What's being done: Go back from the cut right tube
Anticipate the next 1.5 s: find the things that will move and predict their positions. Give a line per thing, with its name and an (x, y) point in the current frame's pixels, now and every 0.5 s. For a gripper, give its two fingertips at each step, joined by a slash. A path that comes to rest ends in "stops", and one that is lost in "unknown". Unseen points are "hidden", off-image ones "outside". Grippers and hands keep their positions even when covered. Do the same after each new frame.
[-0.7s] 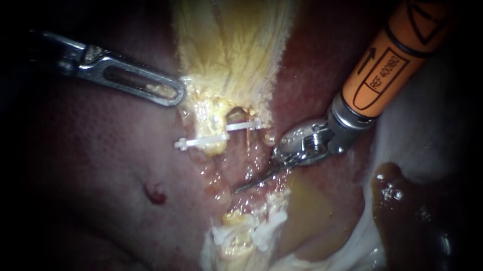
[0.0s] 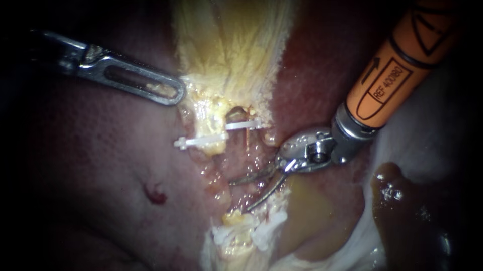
right gripper (curved scissors): (229, 184)/(245, 210) (242, 173)/(255, 204) (284, 148)/(288, 188) (303, 137)/(306, 179)

